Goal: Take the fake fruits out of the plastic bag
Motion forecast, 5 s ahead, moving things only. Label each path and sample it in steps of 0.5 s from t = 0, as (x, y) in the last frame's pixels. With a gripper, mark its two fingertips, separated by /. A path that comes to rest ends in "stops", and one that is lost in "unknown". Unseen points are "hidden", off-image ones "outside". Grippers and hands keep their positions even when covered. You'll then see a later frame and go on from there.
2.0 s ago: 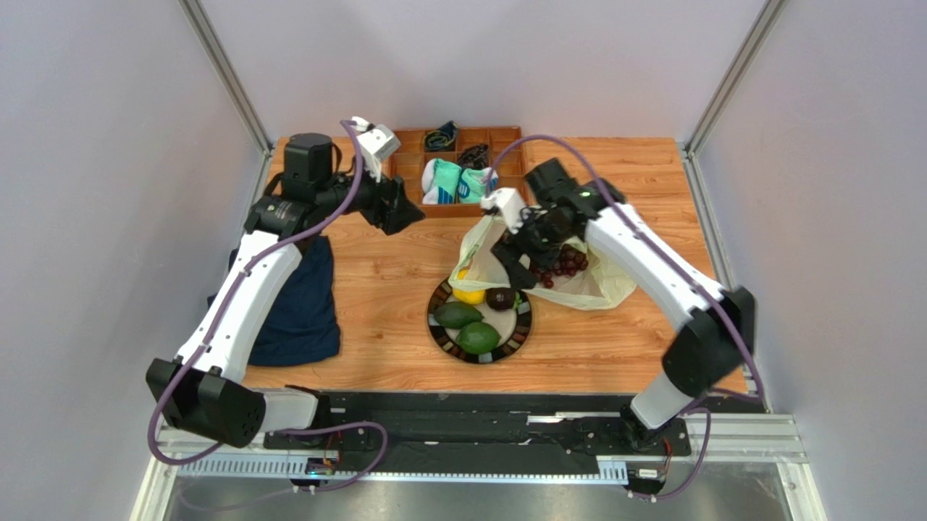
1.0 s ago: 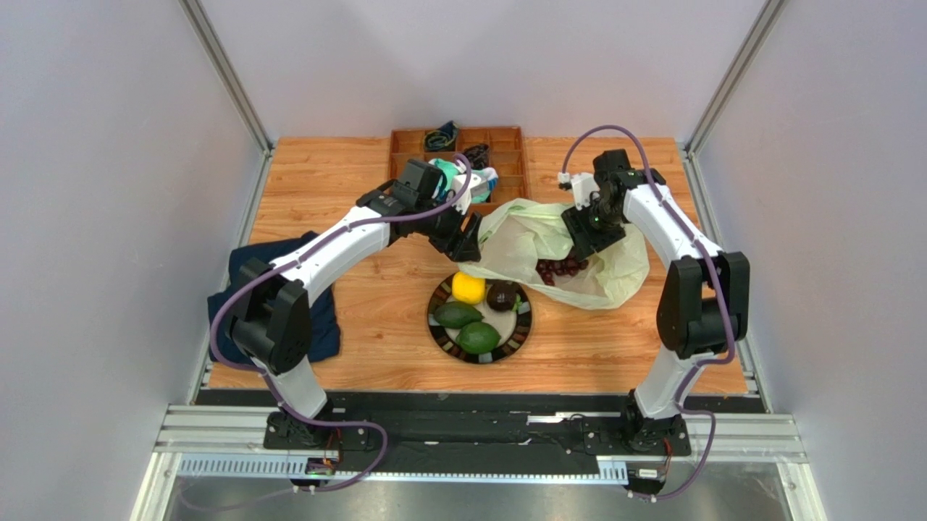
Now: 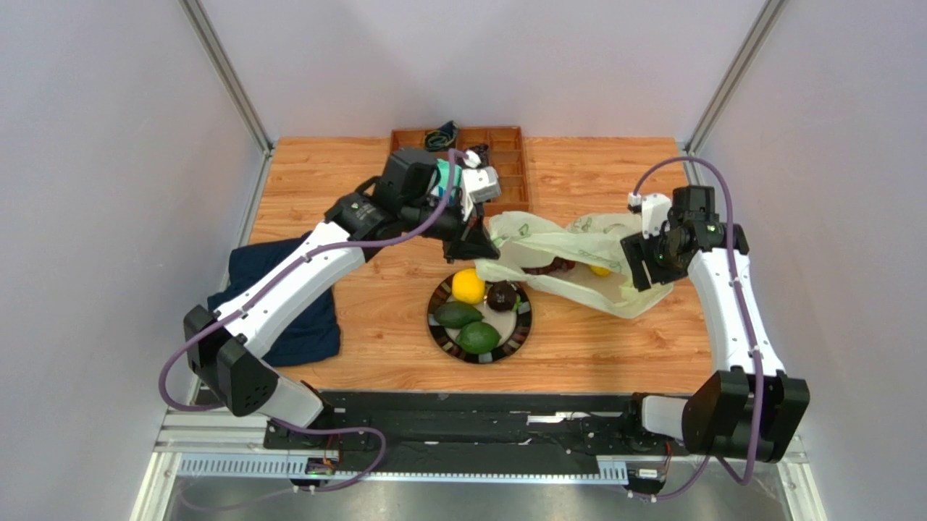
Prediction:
pale green plastic bag: (577, 262) (576, 274) (572, 269) (566, 257) (563, 247) (568, 254) (572, 265) (577, 265) stops
yellow pear: (600, 269) hidden hidden (594, 250) (588, 241) (579, 240) (569, 272) (541, 295) (510, 332) (500, 325) (500, 326)
robot's left gripper: (499, 254)/(499, 254) (500, 264)/(500, 264) (504, 249)/(504, 249) (504, 243)/(504, 243) (502, 243)/(502, 243) (505, 239)/(505, 239) (509, 228)/(509, 228) (507, 221)/(507, 221) (499, 213)/(499, 213) (492, 221)/(492, 221) (494, 222)/(494, 222)
robot's right gripper: (635, 285)/(664, 274) (578, 282)/(586, 269) (584, 269)/(594, 253) (591, 248)/(603, 220) (592, 251)/(600, 229) (596, 239)/(609, 217) (585, 284)/(596, 264) (556, 312)/(559, 284) (523, 336)/(523, 312) (509, 328)/(513, 307) (509, 330)/(515, 302)

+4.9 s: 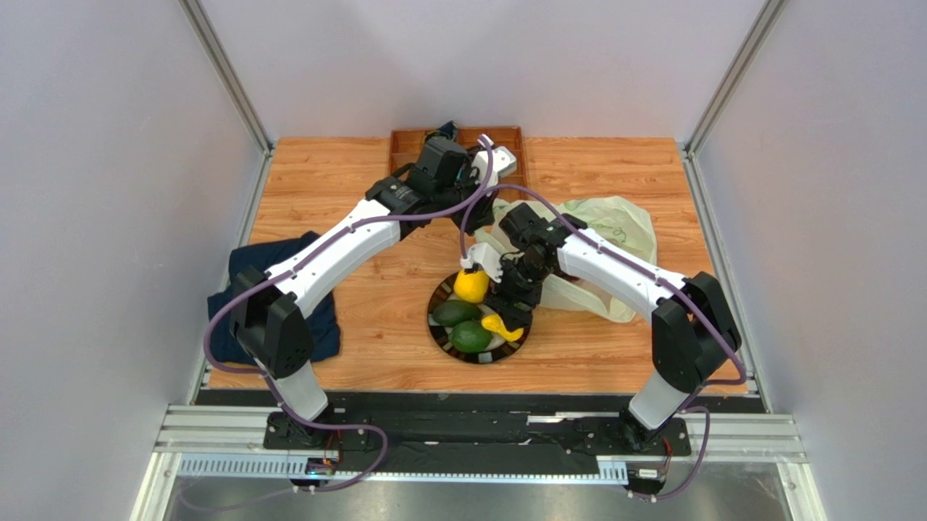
pale green plastic bag: (579, 258) (572, 263) (568, 262) (553, 252) (553, 245) (554, 245) (551, 240) (556, 238) (580, 232) (574, 226) (583, 243)
bunch of dark red grapes: hidden (559, 274) (558, 271) (551, 265) (549, 252) (548, 251) (547, 251) (566, 245) (586, 249) (558, 270) (496, 278)
robot's left gripper: (494, 221)/(494, 221) (495, 222)/(495, 222) (491, 227)/(491, 227) (483, 240)/(483, 240) (484, 239)/(484, 239) (499, 224)/(499, 224) (494, 239)/(494, 239) (500, 247)/(500, 247) (531, 195)/(534, 198) (483, 159)/(510, 192) (436, 171)/(464, 205)
robot's right gripper: (509, 330)/(515, 302) (545, 277)/(556, 256) (566, 278)/(579, 268) (554, 275)/(576, 265) (566, 244)/(569, 242) (556, 262)/(580, 251) (542, 238)/(568, 230) (552, 236)/(556, 234) (582, 227)/(587, 223) (557, 248)/(560, 243) (492, 259)/(494, 255)

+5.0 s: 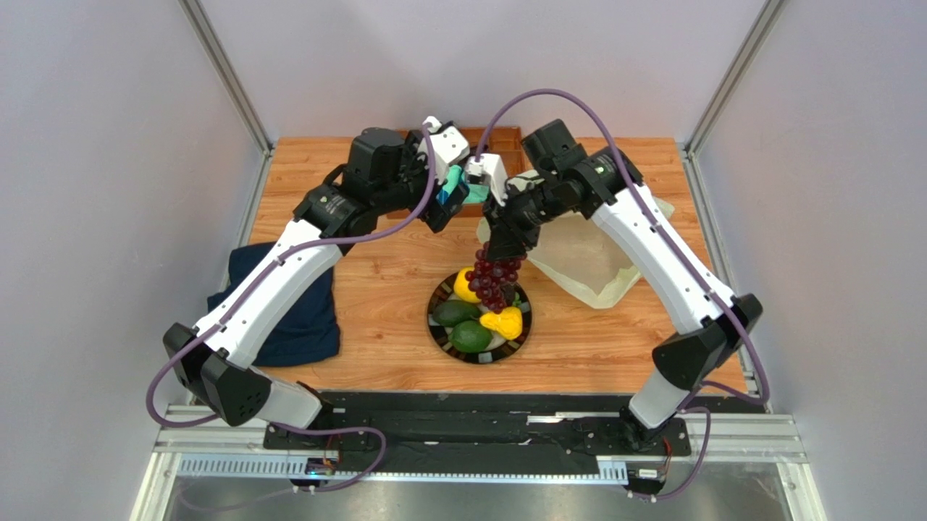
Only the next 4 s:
pale green plastic bag: (584, 243) (591, 250) (591, 250) (594, 251) (600, 256) (602, 258) (614, 244) (632, 227) (645, 227)
bunch of dark red grapes: (494, 278) (482, 292) (480, 297) (487, 298) stops
robot's left gripper: (433, 172)/(462, 205) (402, 174)/(433, 201) (404, 176)/(434, 203) (412, 180)/(440, 205) (416, 179)/(444, 204) (419, 176)/(446, 201) (420, 179)/(447, 203) (411, 177)/(440, 201) (385, 198)/(417, 219)
robot's right gripper: (489, 258)/(491, 254) (474, 270)/(475, 266) (474, 285)/(476, 280) (482, 296)/(488, 282) (492, 278)/(501, 261) (502, 272)/(515, 256) (533, 267)/(549, 256) (565, 214)/(590, 203) (550, 249)/(577, 240)

